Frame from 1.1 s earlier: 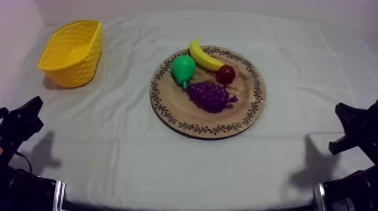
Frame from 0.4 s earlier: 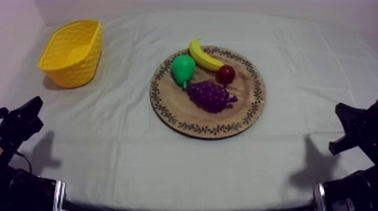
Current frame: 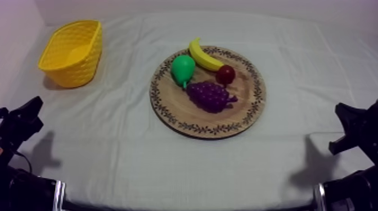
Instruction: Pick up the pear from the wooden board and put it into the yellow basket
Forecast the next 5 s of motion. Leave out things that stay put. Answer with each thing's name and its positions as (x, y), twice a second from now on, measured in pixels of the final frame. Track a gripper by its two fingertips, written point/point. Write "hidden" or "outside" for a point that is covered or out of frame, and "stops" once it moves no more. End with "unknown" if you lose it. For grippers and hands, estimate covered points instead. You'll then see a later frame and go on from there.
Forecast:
green toy pear: (183, 70) (183, 70) (183, 70) (183, 70) (183, 70) (183, 70) (183, 70) (183, 70) (183, 70) (183, 70) (175, 64)
robot's left gripper: (36, 101)/(36, 101) (36, 101)/(36, 101) (37, 100)/(37, 100) (27, 46)/(27, 46) outside outside (142, 10)/(180, 9) (160, 48)/(196, 49) (167, 67)/(200, 70) (168, 68)/(200, 71) (169, 69)/(192, 71)

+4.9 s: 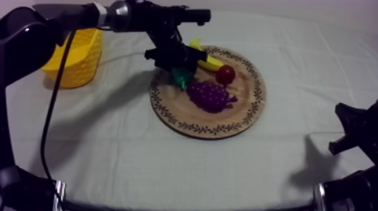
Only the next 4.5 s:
green toy pear: (182, 71) (146, 34) (77, 5) (60, 24) (75, 53) (77, 58) (81, 60) stops
robot's left gripper: (171, 71)/(194, 74) (136, 39)/(163, 37) (67, 6)/outside (50, 23)/(75, 19) (38, 19)/(68, 13) (12, 6)/(20, 3) (3, 47)/(4, 47) (28, 101)/(28, 101) stops

